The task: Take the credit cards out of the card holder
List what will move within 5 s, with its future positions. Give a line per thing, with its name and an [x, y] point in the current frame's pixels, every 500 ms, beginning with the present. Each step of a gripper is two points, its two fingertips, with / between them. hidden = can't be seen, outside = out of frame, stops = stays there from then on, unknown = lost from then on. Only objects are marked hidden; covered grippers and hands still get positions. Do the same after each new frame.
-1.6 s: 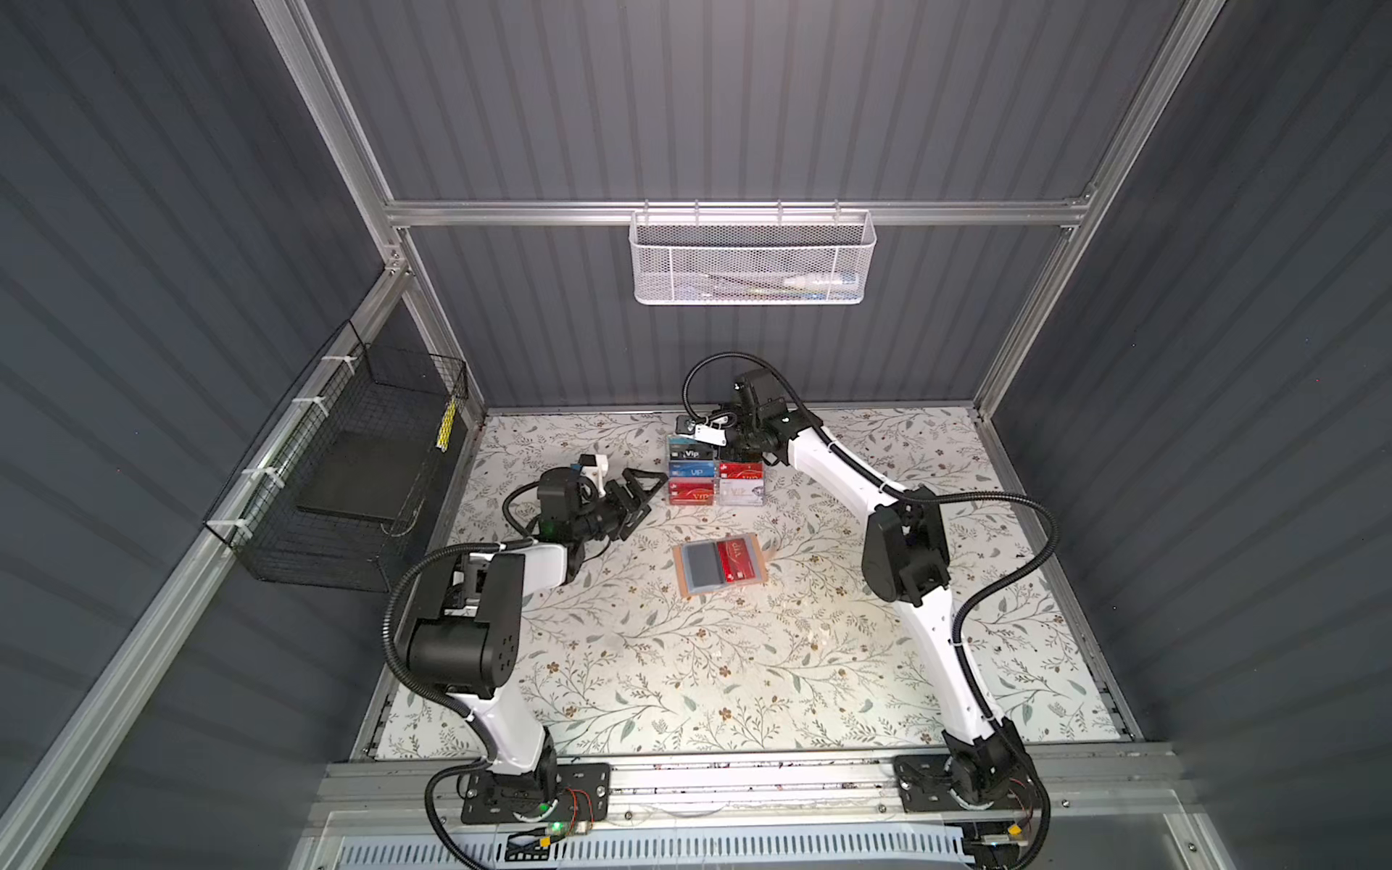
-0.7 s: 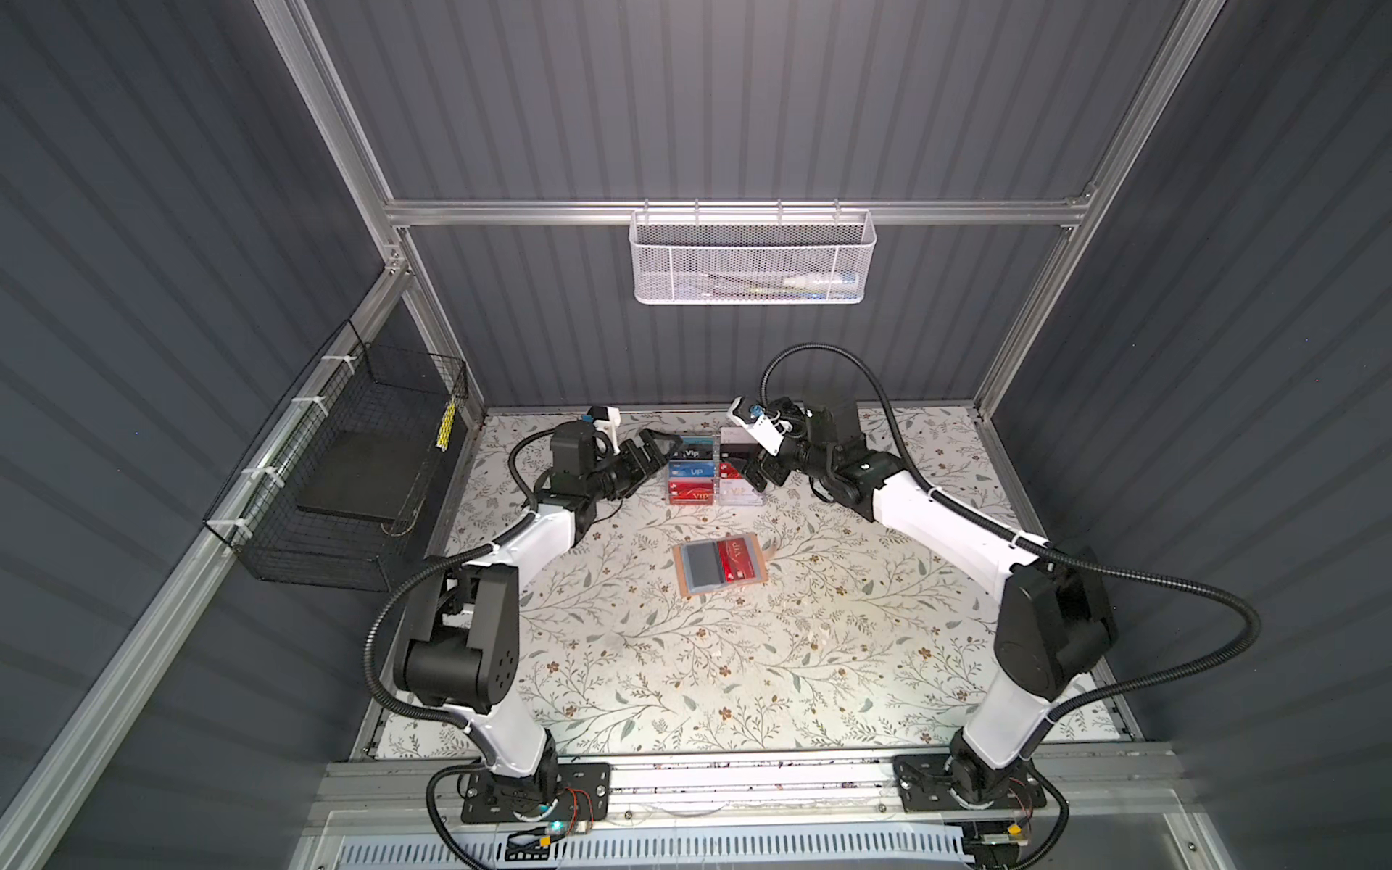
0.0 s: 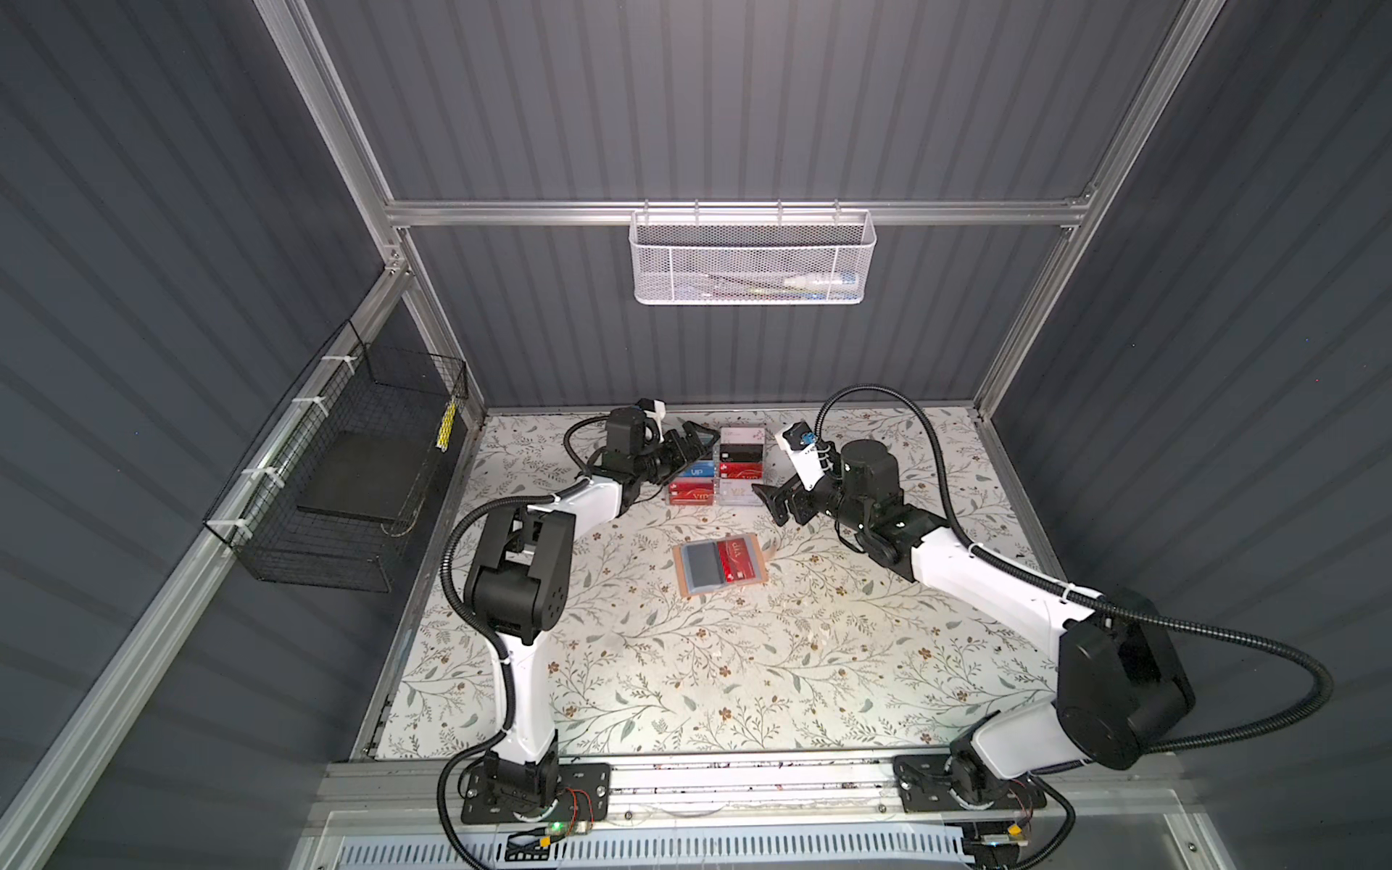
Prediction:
robot's left gripper: [689, 456]/[716, 433] [692, 433]/[719, 411] [694, 430]/[720, 408] [688, 423]/[719, 404] [698, 469]/[733, 452] [696, 518]/[727, 495] [704, 529]/[727, 501] [711, 542]/[730, 510] [713, 547]/[731, 514] stops
robot's right gripper: [754, 485]/[796, 451] [753, 485]/[795, 451] [751, 490]/[792, 456] [754, 490]/[793, 467] [757, 515]/[791, 501] [751, 537]/[786, 532] [734, 555]/[765, 553] [729, 559]/[759, 559] stops

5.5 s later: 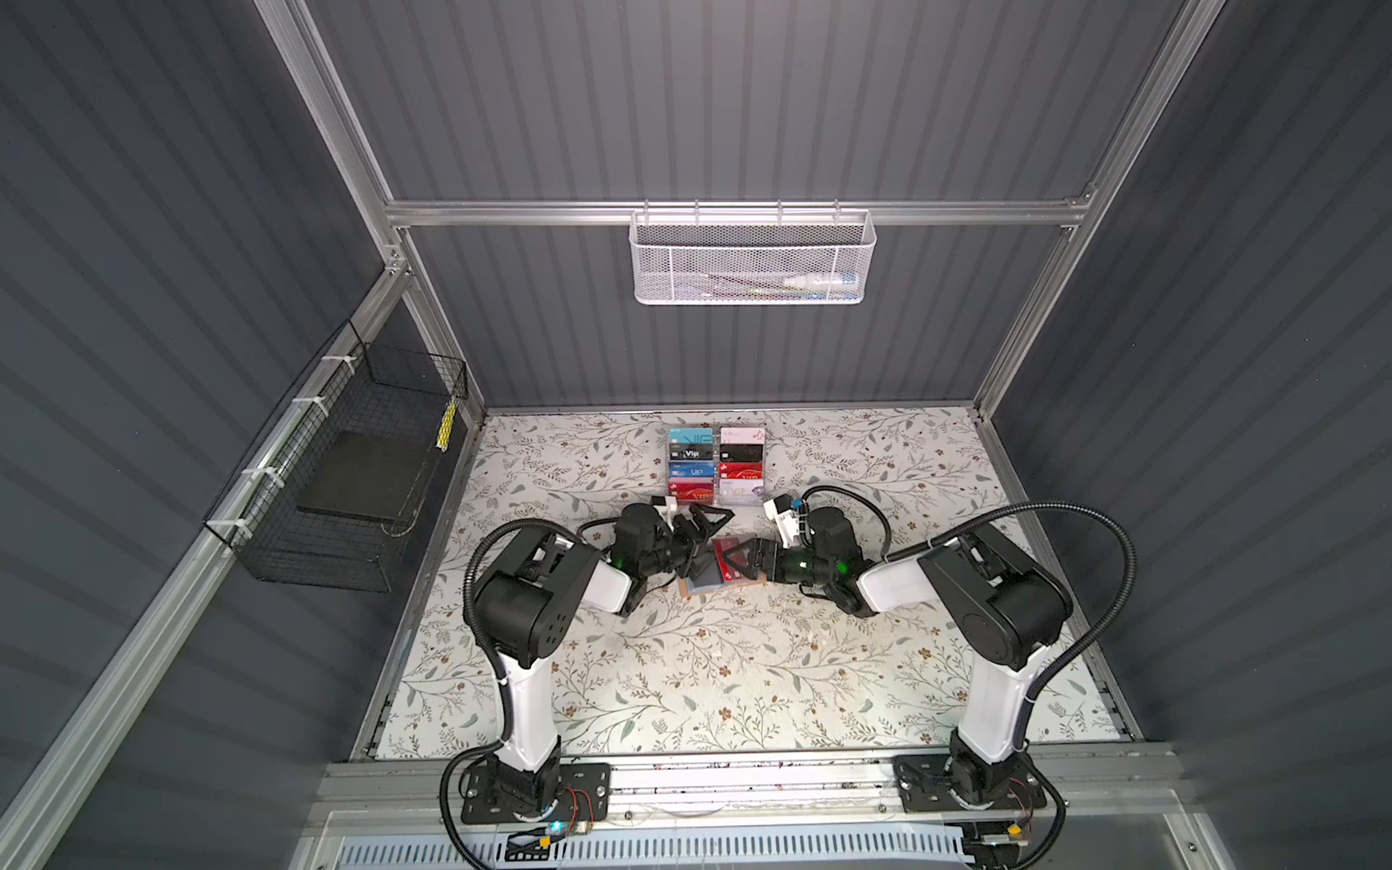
red credit card: [729, 559] [729, 559] [729, 559] [728, 559] [726, 559] [723, 562] [717, 561] [711, 558] [708, 532] [712, 477] [723, 462]
robot's left gripper: [720, 549]/[733, 515] [722, 550]/[731, 525] [725, 554]/[730, 542] [725, 557]/[726, 554] [724, 558]/[725, 557] [719, 558]/[720, 558] [714, 554]/[715, 553] [705, 562]/[706, 561] [704, 534]/[705, 533] [712, 458]/[713, 459] [715, 442]/[716, 443]
robot's right gripper: [722, 557]/[748, 562] [722, 557]/[747, 561] [722, 557]/[747, 561] [722, 557]/[747, 561] [722, 557]/[747, 561] [721, 558]/[745, 562] [721, 559]/[746, 562] [728, 563]/[753, 569] [746, 539]/[770, 545] [767, 495]/[801, 495] [777, 502]/[813, 502]

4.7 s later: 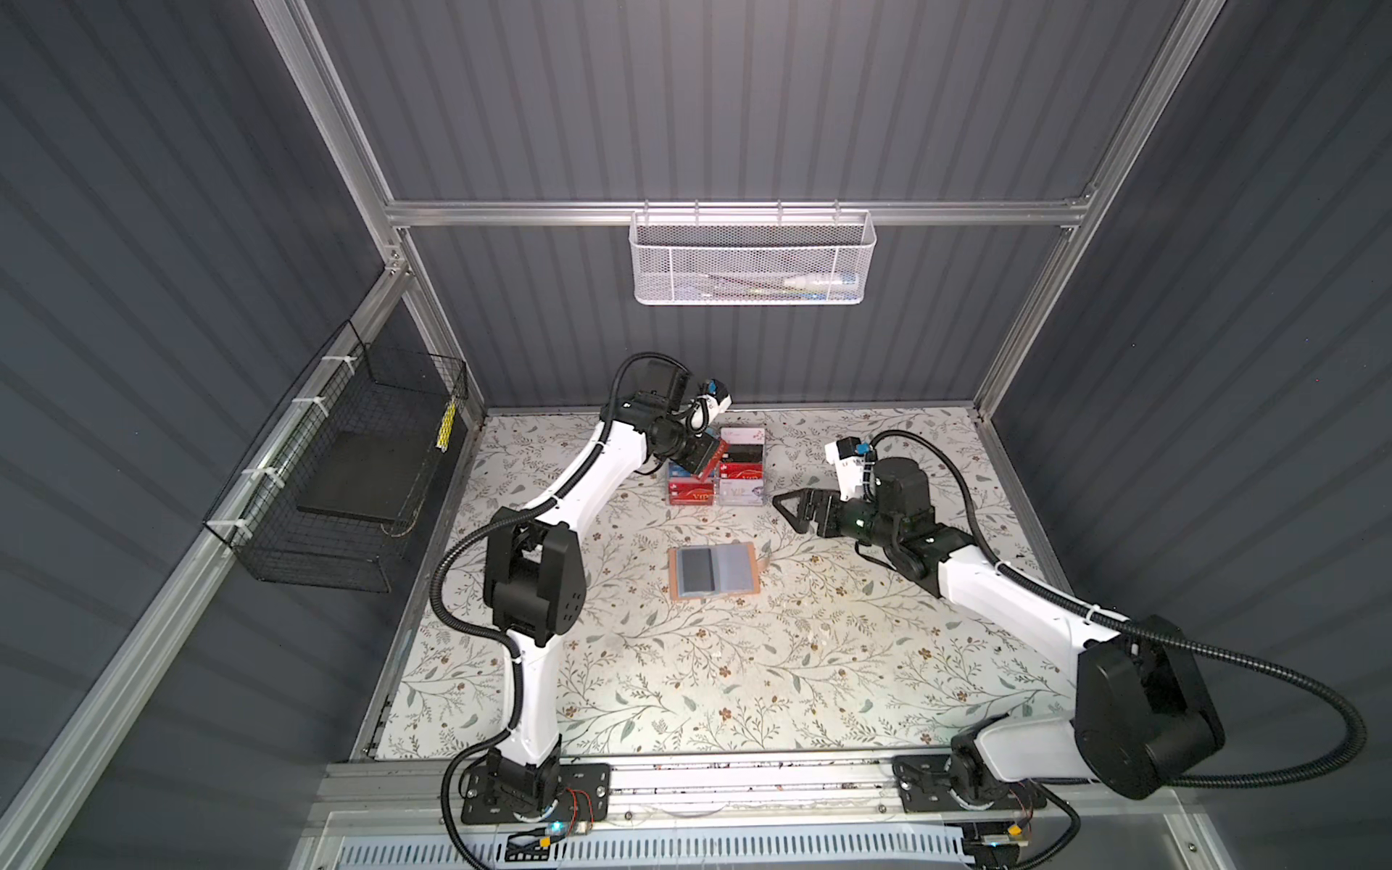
red credit card: [713, 461] [731, 463] [741, 464] [744, 465] [742, 470] hidden hidden hidden hidden hidden [739, 468]
robot's left gripper: [712, 453]/[713, 454] [728, 445]/[729, 446] [739, 465]/[739, 466] [744, 461]/[744, 462] [745, 468]/[746, 469] [746, 473]/[746, 474] [745, 470]/[745, 472] [744, 470]/[744, 472] [744, 468]/[743, 477] [746, 459]/[745, 472] [743, 428]/[745, 453]

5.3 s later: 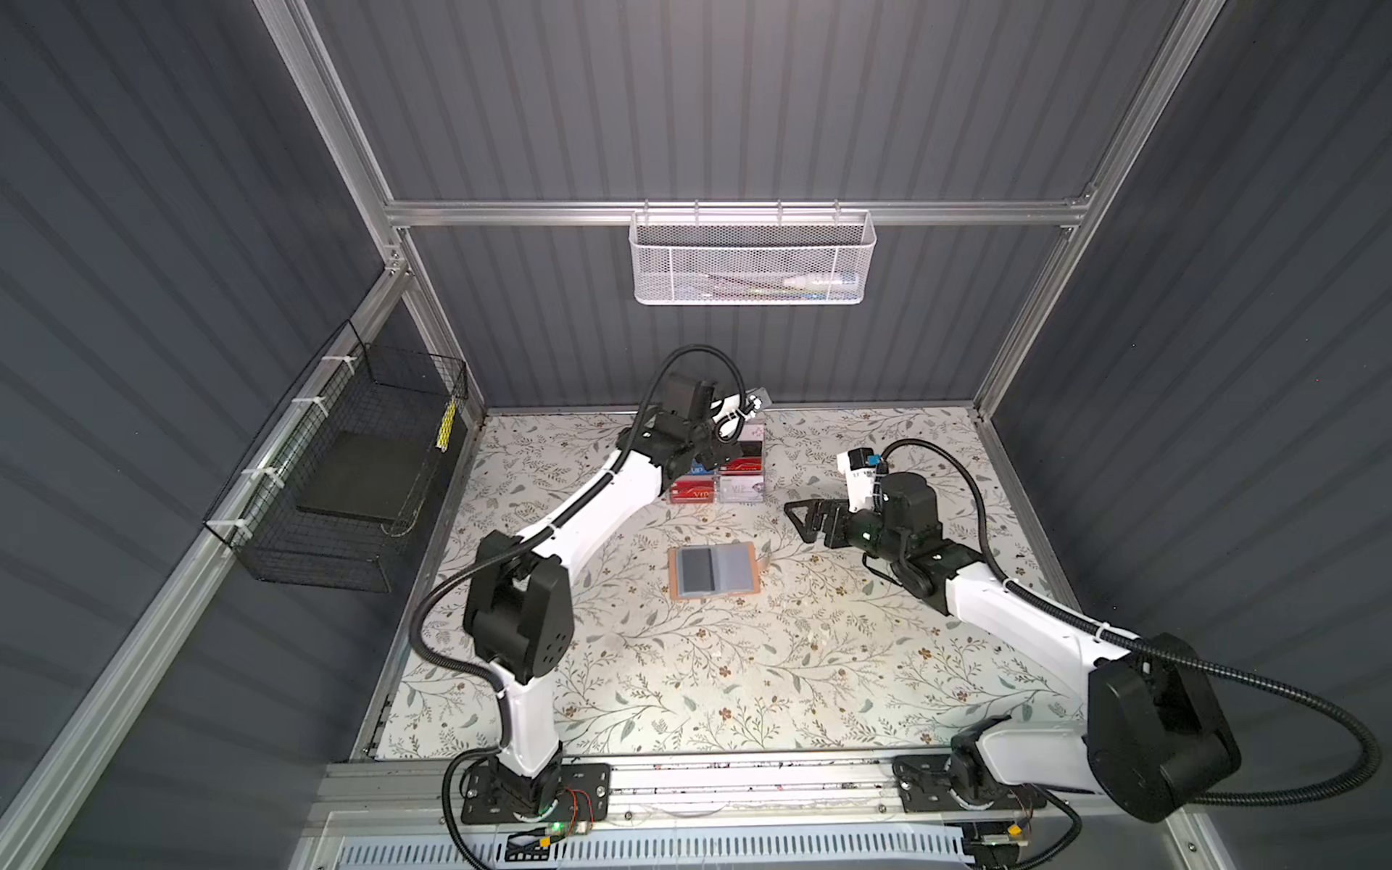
robot's left gripper: [704, 388]/[730, 437] [647, 458]/[700, 470] [627, 487]/[679, 483] [634, 491]/[684, 488] [638, 492]/[688, 489] [639, 492]/[688, 489] [624, 492]/[677, 489] [546, 521]/[600, 510] [510, 547]/[562, 531] [530, 534]/[582, 525] [531, 532]/[583, 524]
robot's right gripper: [786, 507]/[825, 505] [756, 482]/[802, 473] [729, 486]/[772, 469] [731, 483]/[776, 468] [732, 464]/[777, 452] [735, 469]/[779, 458] [750, 463]/[798, 453] [871, 495]/[928, 500] [908, 521]/[968, 531] [913, 515]/[973, 524] [927, 512]/[983, 527]

